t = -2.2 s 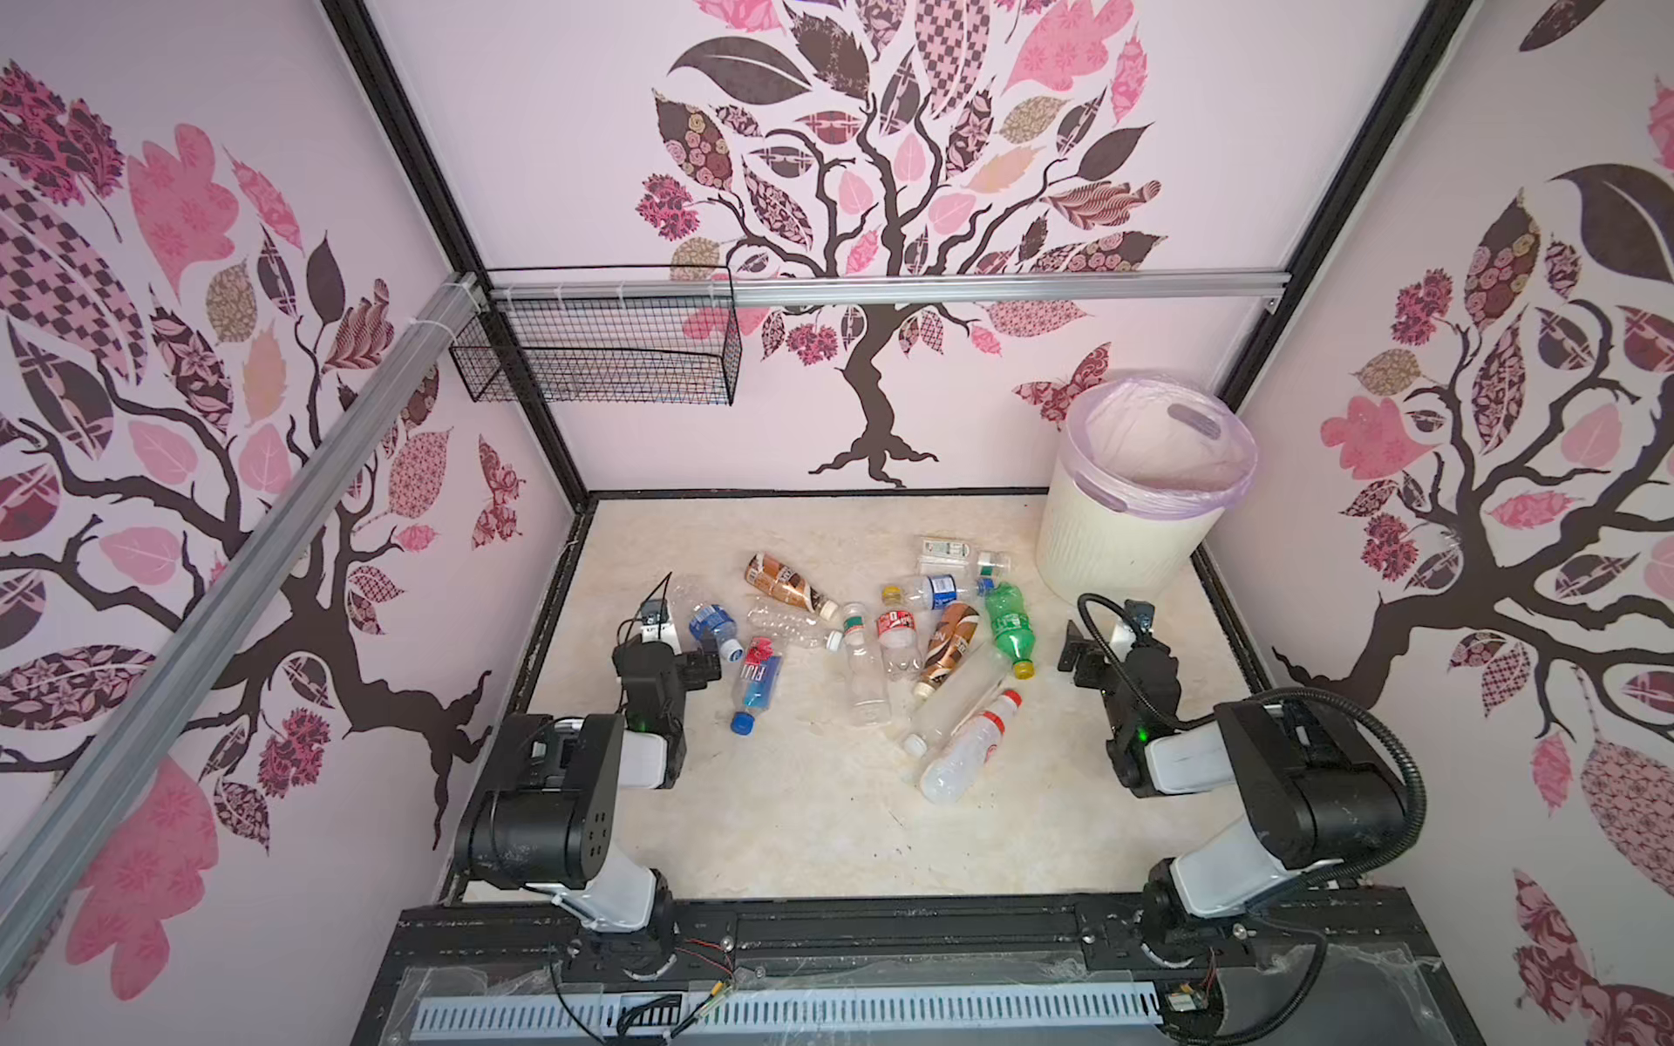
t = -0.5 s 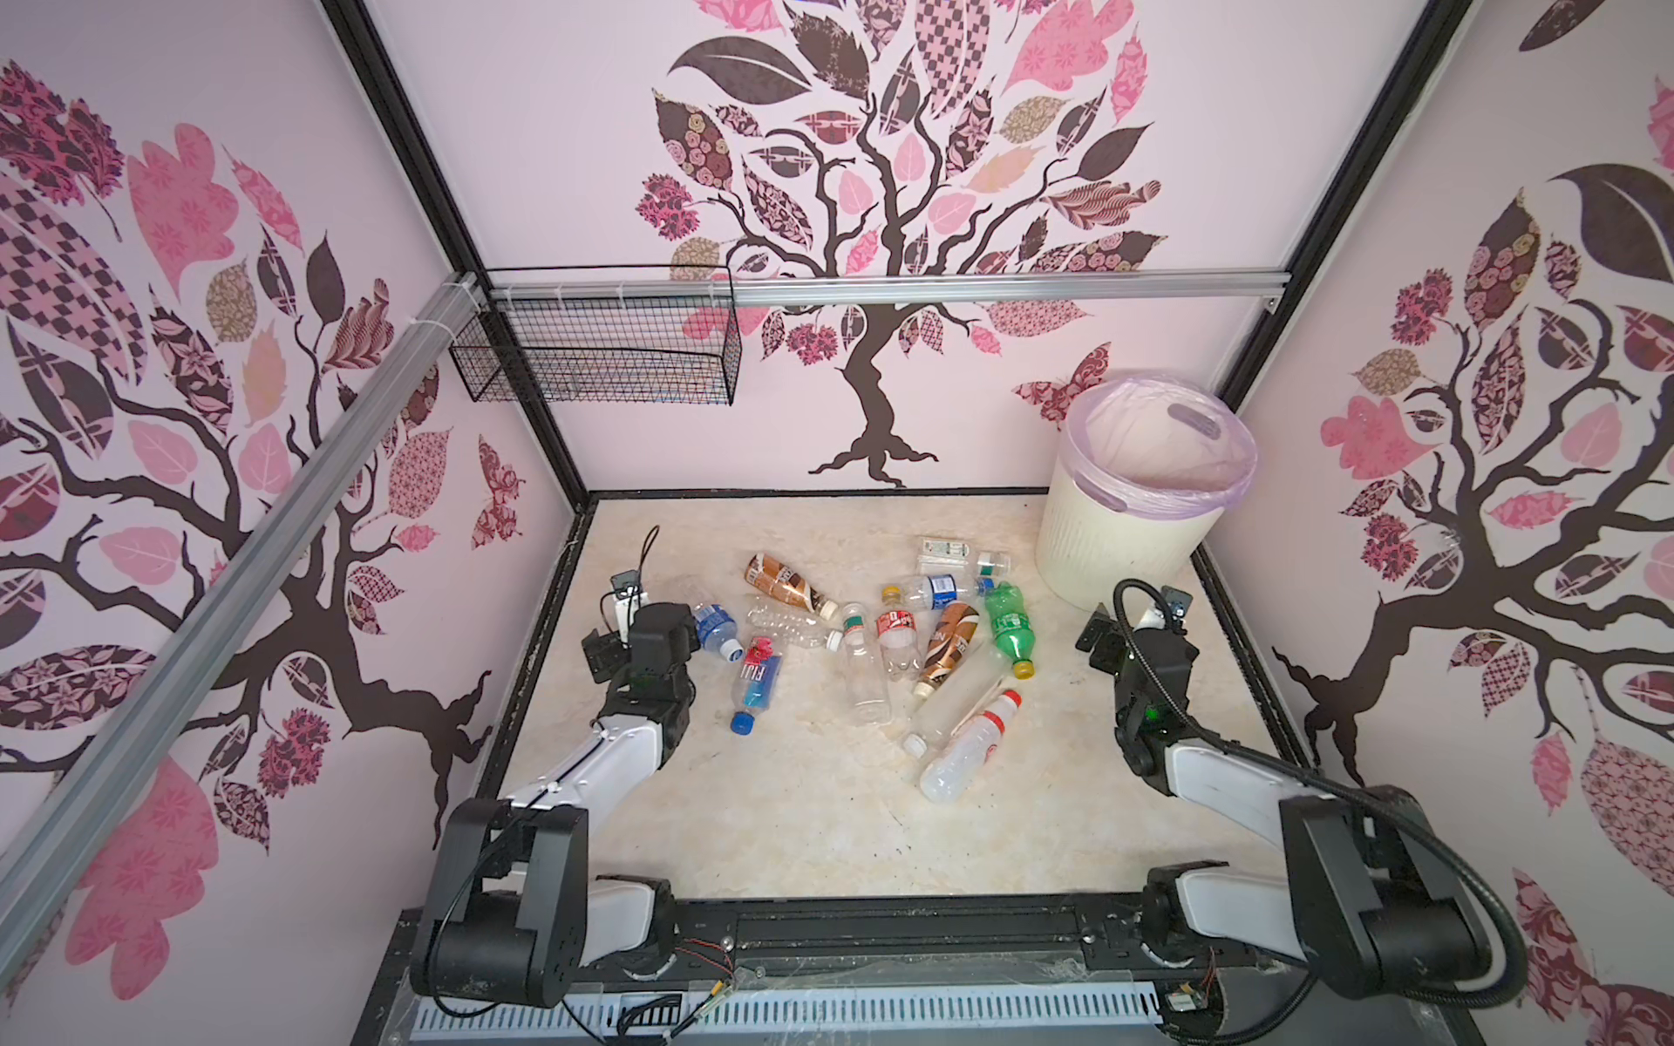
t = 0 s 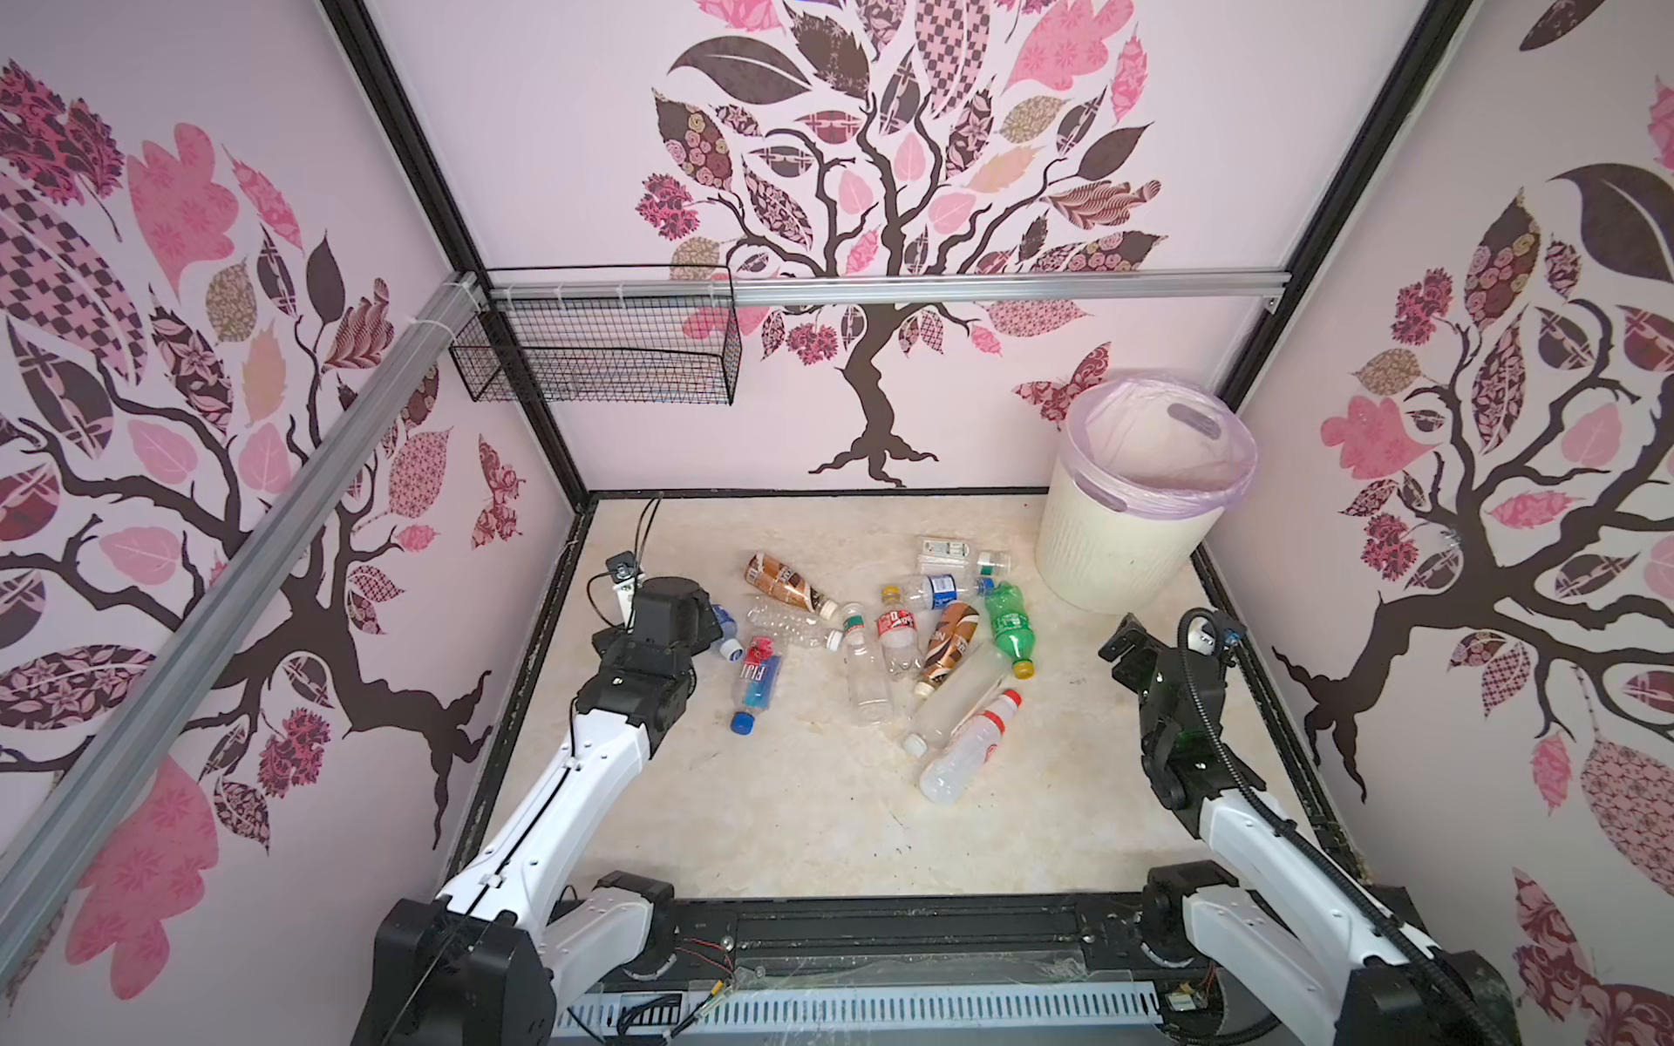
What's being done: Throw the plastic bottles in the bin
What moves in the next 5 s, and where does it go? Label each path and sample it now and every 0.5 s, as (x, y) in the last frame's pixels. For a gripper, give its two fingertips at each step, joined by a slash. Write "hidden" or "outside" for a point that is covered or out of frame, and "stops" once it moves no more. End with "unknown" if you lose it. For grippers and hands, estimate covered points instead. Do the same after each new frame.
green bottle with yellow cap: (1010, 628) (1010, 628) (1010, 628) (1011, 628) (1016, 624) (1037, 581) (1139, 405) (1163, 405) hidden hidden hidden
robot's left gripper: (625, 628)/(692, 600) (706, 654)/(766, 627) (808, 653)/(864, 641) (825, 653)/(878, 641) (829, 638)/(882, 626) (837, 584)/(892, 572) (926, 515)/(991, 528) (923, 501)/(990, 523) (884, 518)/(955, 534) (727, 570)/(796, 559) (651, 629)/(706, 592)
robot's right gripper: (1129, 616)/(1188, 654) (1045, 630)/(1105, 650) (1001, 614)/(1058, 623) (988, 613)/(1037, 616) (995, 614)/(1029, 616) (1014, 566)/(1048, 569) (1119, 351)/(1163, 357) (1134, 337)/(1211, 353) (1095, 350)/(1180, 358) (946, 541)/(1013, 525) (880, 578)/(945, 554)

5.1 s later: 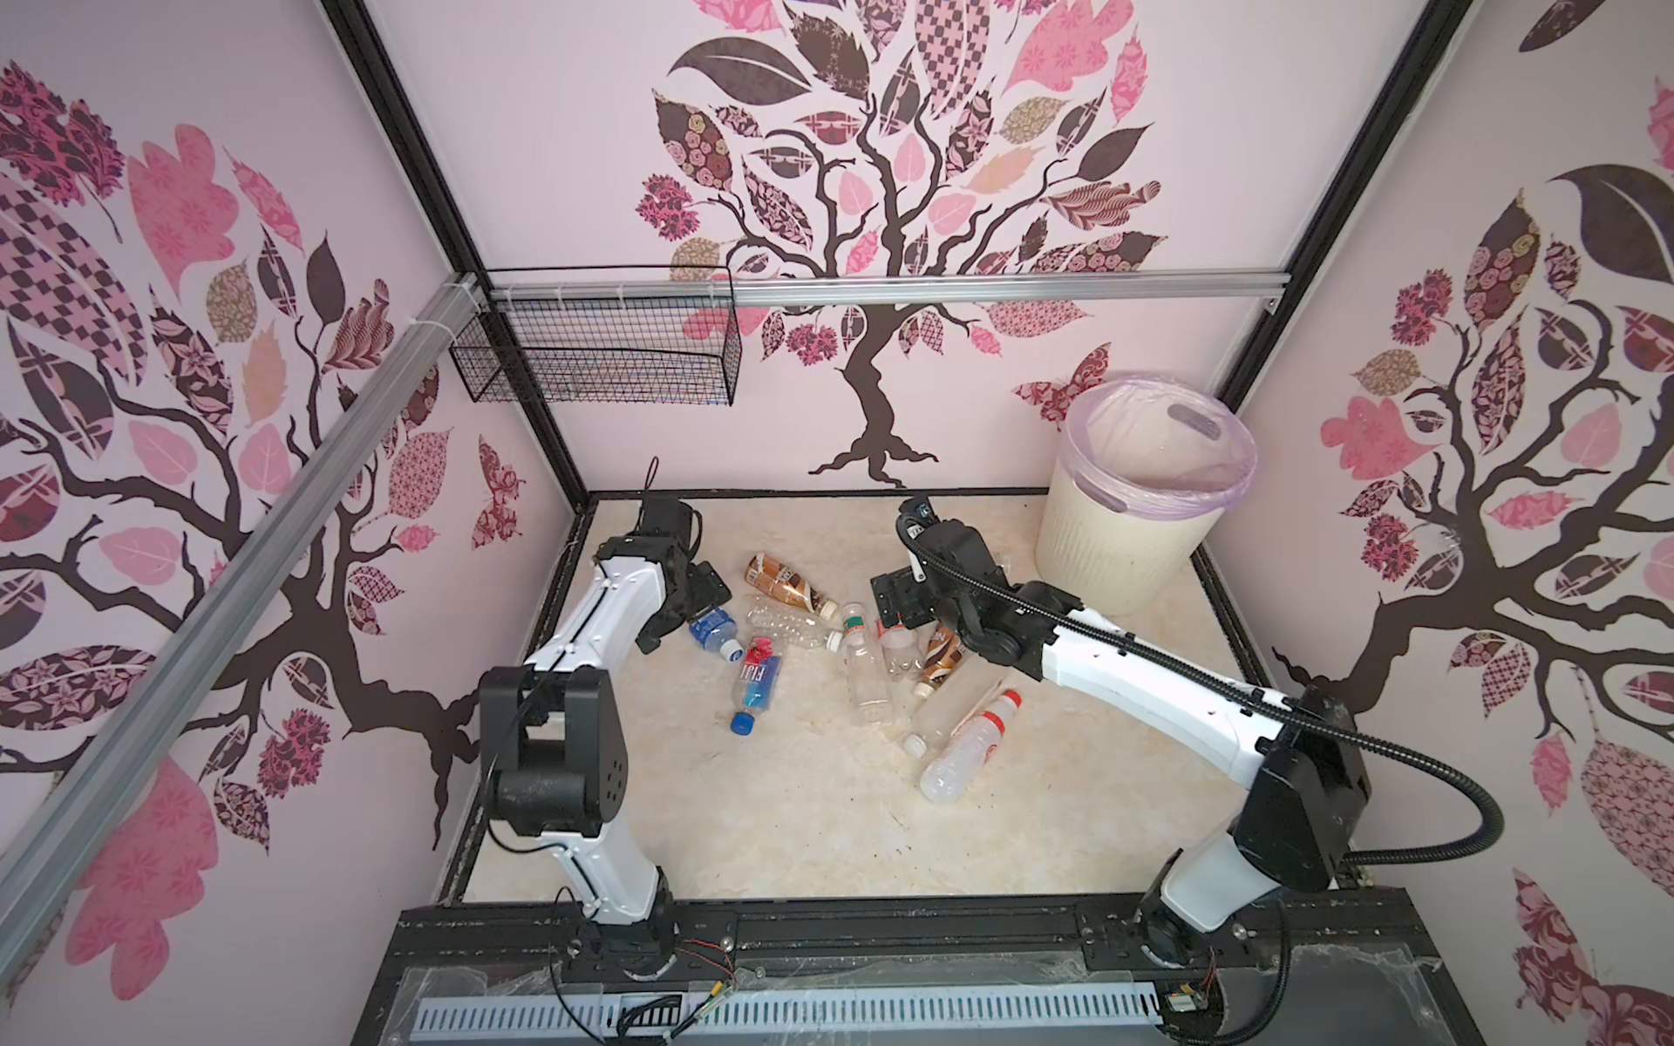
blue-label bottle with white cap: (711, 625) (707, 623) (715, 622) (711, 620) (704, 586) (790, 566) (854, 549) (876, 540) (886, 539) (917, 518) (1058, 395)
robot's left gripper: (657, 635)/(711, 600) (675, 625)/(722, 588) (676, 624)/(721, 588) (686, 619)/(718, 594) (681, 575)/(708, 553) (788, 539)/(819, 521) (841, 527)/(870, 507) (861, 520)/(888, 497) (866, 522)/(896, 496) (845, 520)/(893, 480) (876, 461)/(930, 433)
robot's right gripper: (875, 582)/(938, 558) (860, 606)/(918, 579) (861, 609)/(919, 581) (860, 616)/(918, 589) (854, 619)/(911, 594) (853, 584)/(909, 567) (862, 563)/(914, 551) (863, 559)/(910, 548) (868, 556)/(903, 547) (891, 556)/(927, 550) (1004, 434)/(1057, 429)

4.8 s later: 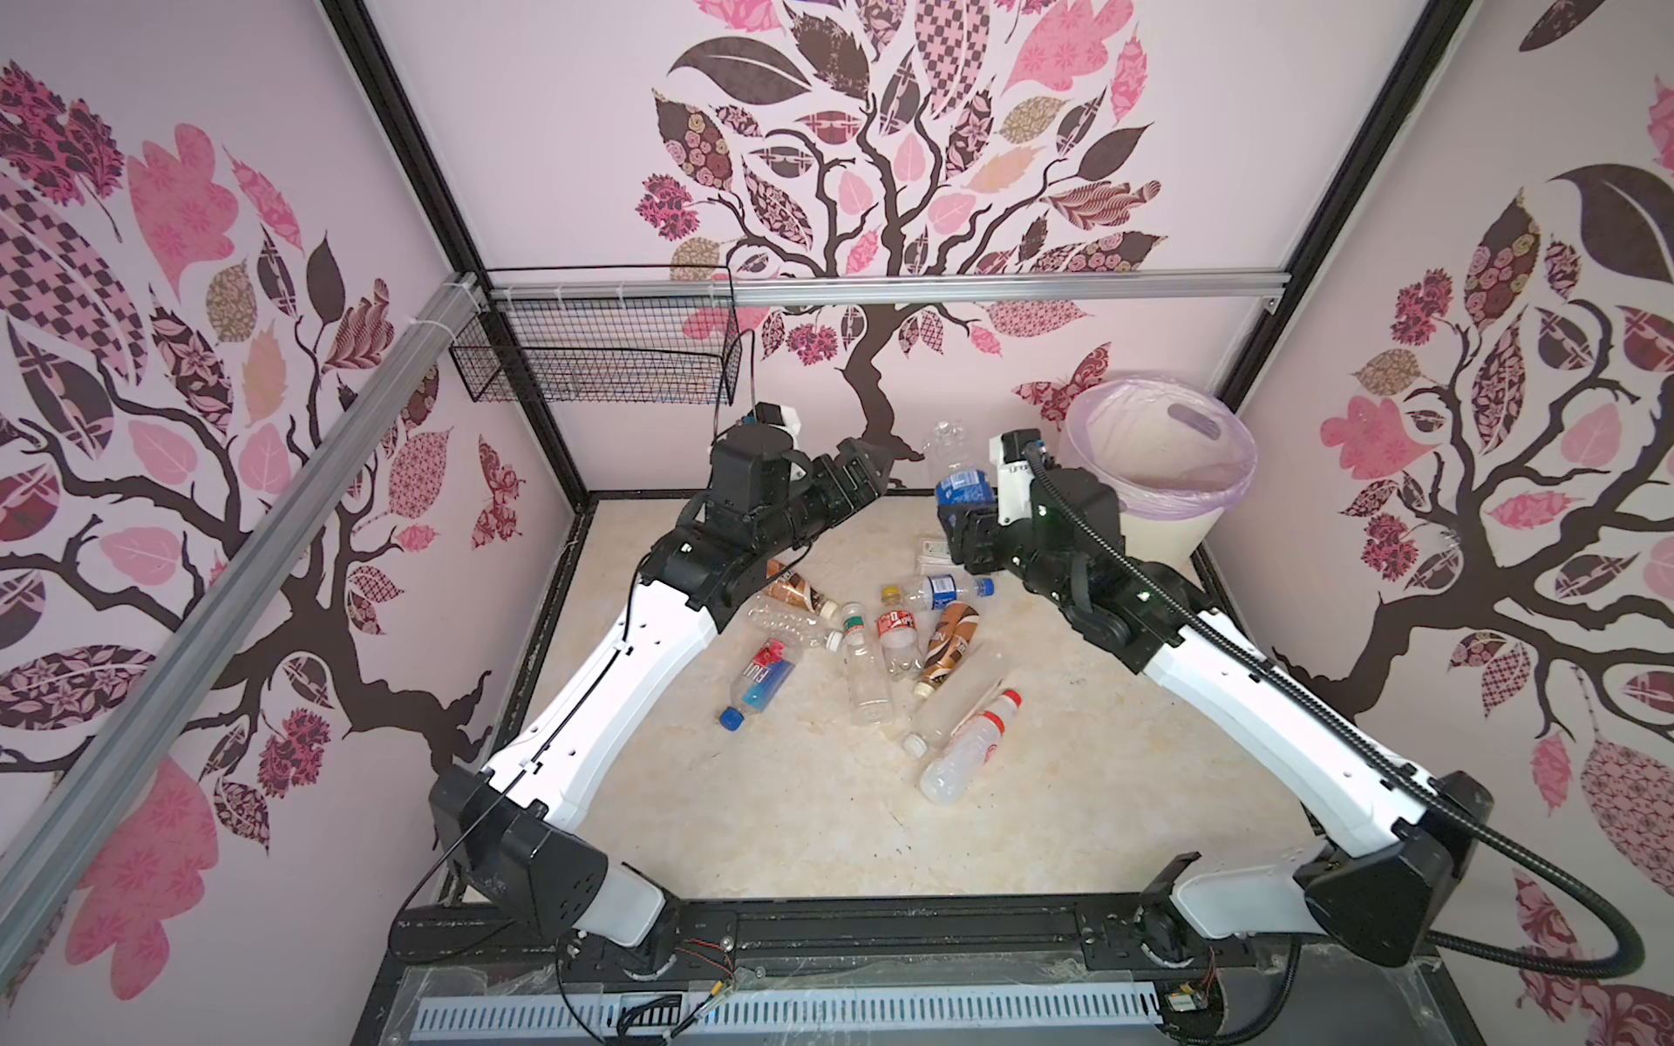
blue-label bottle with white cap: (960, 486) (1173, 310) (1242, 335) hidden hidden hidden hidden hidden hidden hidden hidden
white bin with pink liner: (1140, 492) (1140, 492) (1140, 492) (1140, 492) (1140, 492) (1140, 492) (1142, 493) (1128, 493) (1091, 492) (1064, 492) (1064, 492)
small clear bottle with white label: (955, 557) (955, 557) (955, 557) (955, 557) (955, 557) (955, 557) (955, 557) (951, 557) (942, 557) (918, 554) (918, 554)
robot's left gripper: (842, 494)/(892, 457) (939, 430)/(1001, 417) (940, 457)/(1002, 447) (934, 479)/(996, 470) (919, 505)/(983, 497) (893, 515)/(955, 505) (889, 520)/(950, 509) (888, 524)/(949, 513) (880, 527)/(941, 515) (840, 538)/(906, 522) (801, 566)/(867, 548)
robot's right gripper: (941, 510)/(984, 504) (1158, 316)/(1234, 319) (1160, 383)/(1234, 400) (1154, 376)/(1235, 395) (1044, 443)/(1102, 441) (1057, 435)/(1085, 432) (1066, 434)/(1070, 433) (1051, 435)/(1055, 435) (1008, 441)/(1012, 441) (984, 446)/(989, 445) (967, 439)/(1029, 432)

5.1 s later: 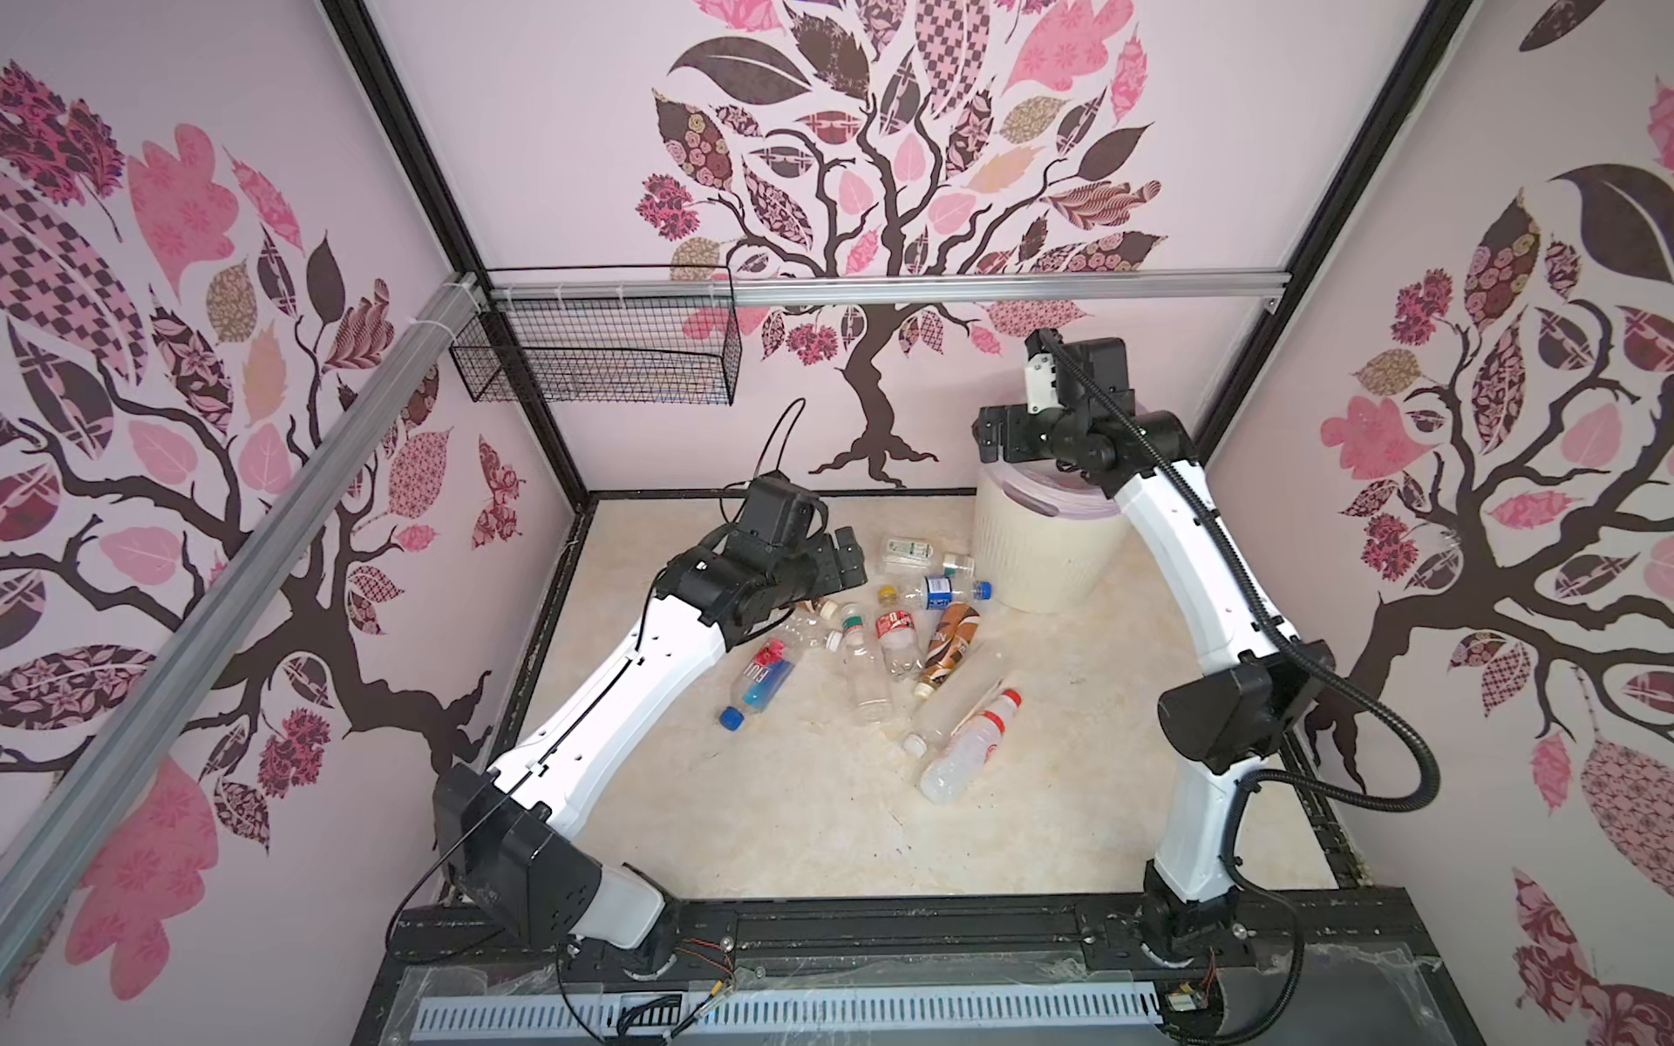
blue and red bottle with blue cap: (761, 680) (761, 680) (761, 680) (760, 681) (762, 681) (778, 670) (825, 626) (869, 595) (883, 589) (886, 587) (941, 515)
robot's left gripper: (795, 574)/(860, 555) (738, 633)/(799, 609) (720, 672)/(783, 656) (723, 693)/(783, 679) (739, 698)/(782, 686) (761, 695)/(795, 686) (818, 635)/(851, 632) (867, 620)/(900, 629) (867, 604)/(901, 613) (868, 605)/(907, 615) (856, 588)/(918, 605)
robot's right gripper: (972, 428)/(1037, 422) (883, 505)/(948, 478) (855, 649)/(911, 615) (864, 666)/(919, 634) (870, 670)/(926, 640) (884, 644)/(942, 623) (895, 606)/(951, 594) (896, 530)/(944, 527) (879, 549)/(919, 551) (873, 551)/(897, 553) (898, 530)/(923, 529)

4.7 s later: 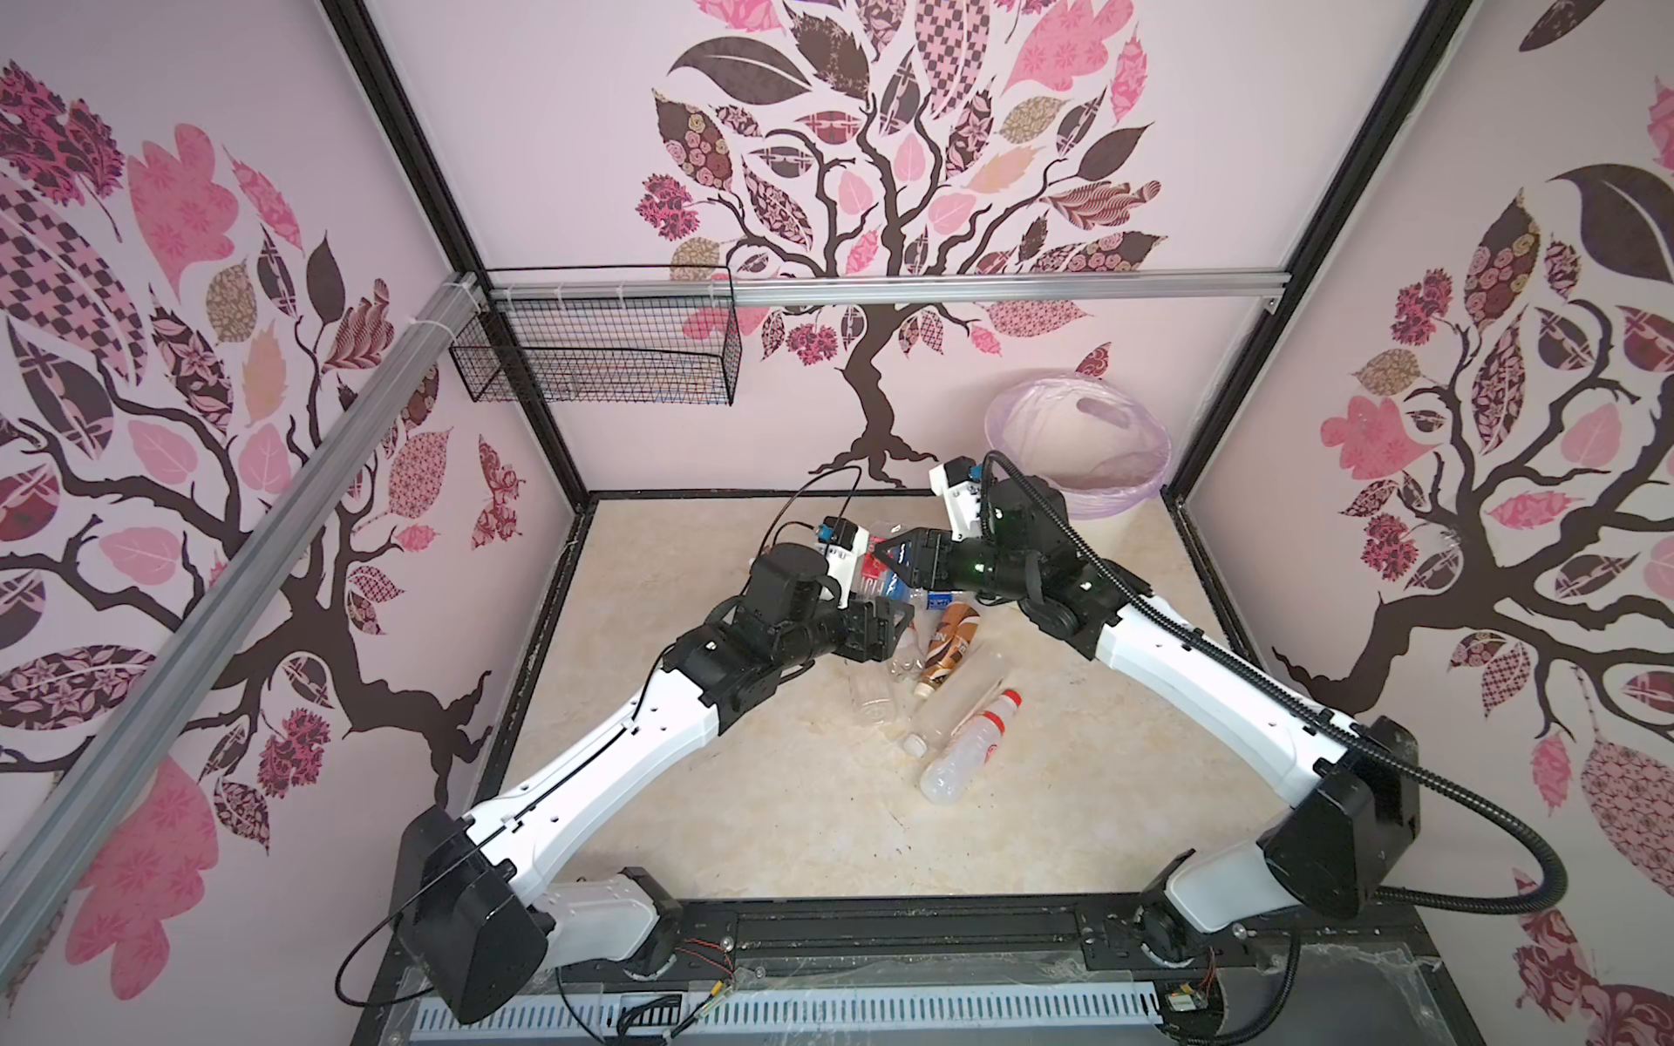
blue and red bottle with blue cap: (887, 586) (976, 468) (1055, 399) (1112, 369) hidden hidden hidden hidden hidden hidden hidden
robot's left gripper: (865, 601)/(914, 613) (859, 561)/(923, 580) (907, 476)/(972, 500) (895, 490)/(960, 513) (880, 503)/(948, 520) (790, 538)/(858, 528) (754, 609)/(810, 582) (766, 634)/(817, 604) (754, 633)/(799, 602) (760, 629)/(799, 601) (753, 643)/(784, 623)
robot's right gripper: (875, 550)/(898, 551) (934, 470)/(963, 468) (1181, 266)/(1230, 269) (1071, 352)/(1148, 354) (1084, 322)/(1170, 330) (988, 454)/(1064, 447) (906, 597)/(971, 577) (913, 608)/(977, 589) stops

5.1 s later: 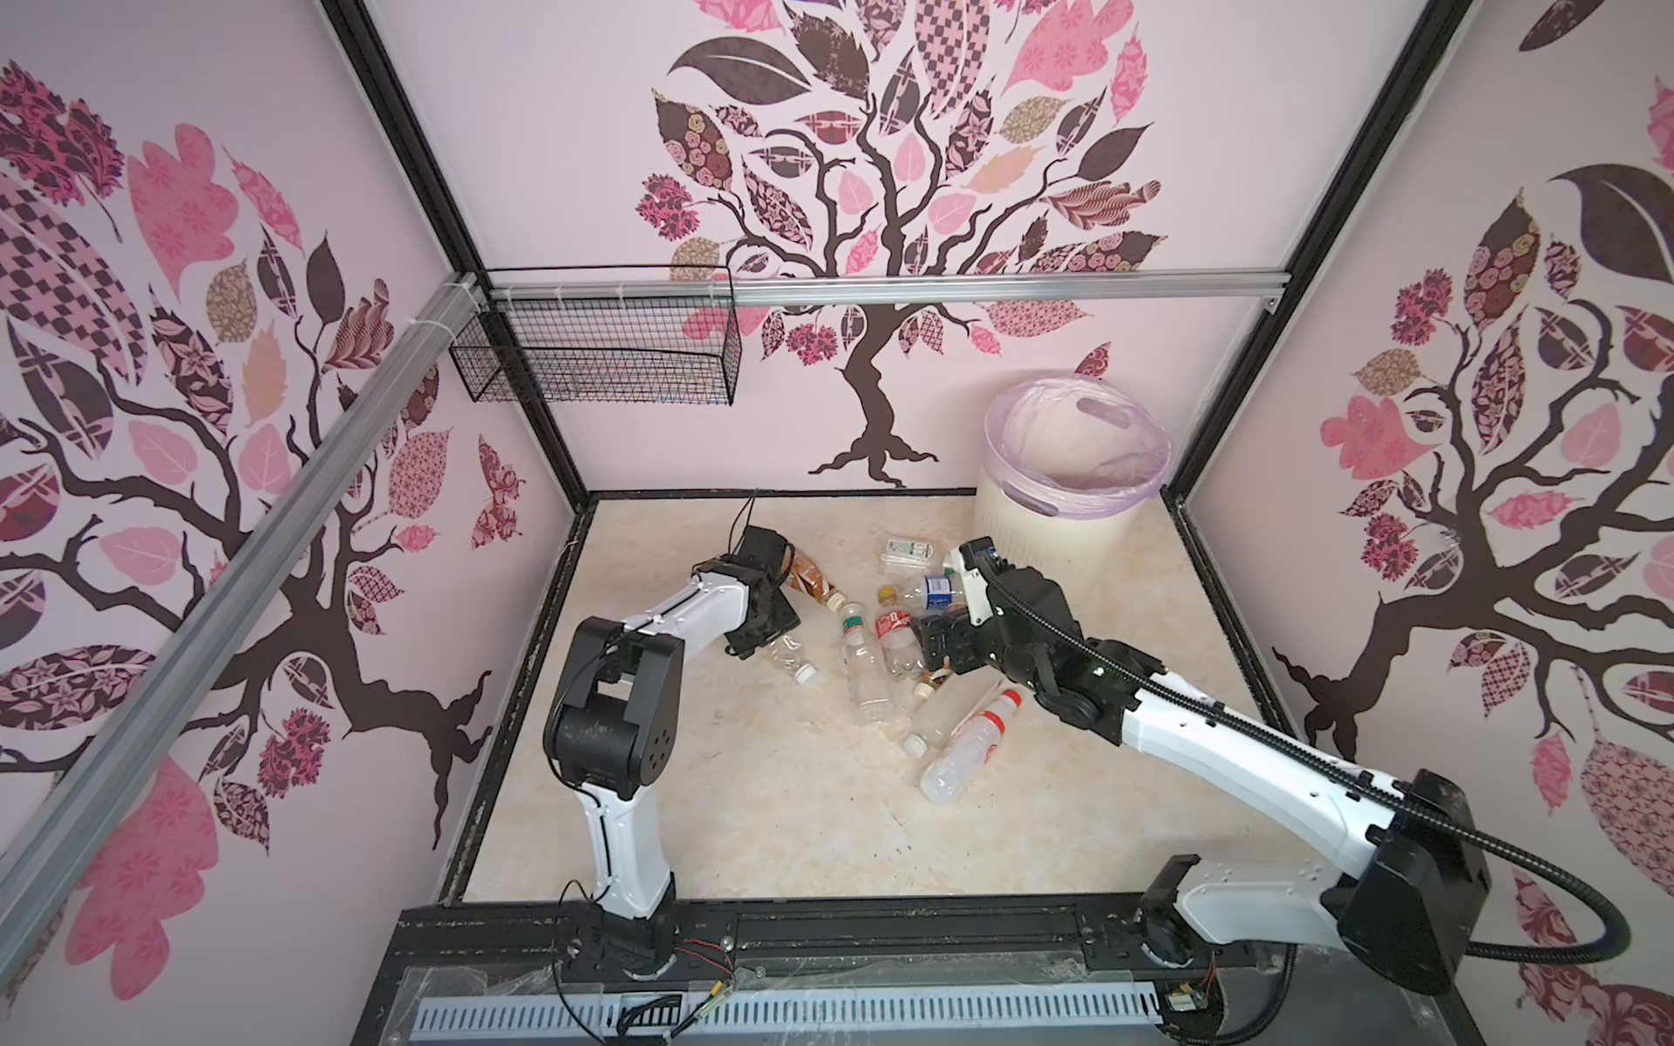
clear bottle with white cap: (777, 641) (788, 628) (829, 606) (854, 598) (861, 596) (861, 596) (863, 622) (888, 697) (878, 726) stops
white bottle with red cap: (968, 748) (968, 748) (968, 748) (968, 748) (968, 748) (968, 748) (968, 748) (976, 754) (1007, 770) (1025, 784) (1004, 771)
robot's left gripper: (752, 642)/(782, 623) (758, 622)/(788, 603) (810, 595)/(841, 576) (834, 585)/(863, 564) (843, 586)/(871, 563) (841, 582)/(873, 557) (827, 589)/(873, 552) (798, 574)/(845, 535) (798, 592)/(845, 554) (801, 607)/(848, 569) (820, 611)/(867, 575)
robot's right gripper: (912, 621)/(974, 602) (900, 637)/(958, 619) (873, 644)/(925, 626) (853, 623)/(902, 609) (847, 607)/(885, 599) (850, 603)/(878, 598) (868, 628)/(893, 624) (920, 586)/(947, 584) (916, 624)/(958, 621) (976, 674)/(1039, 677) (1000, 741)/(1062, 750)

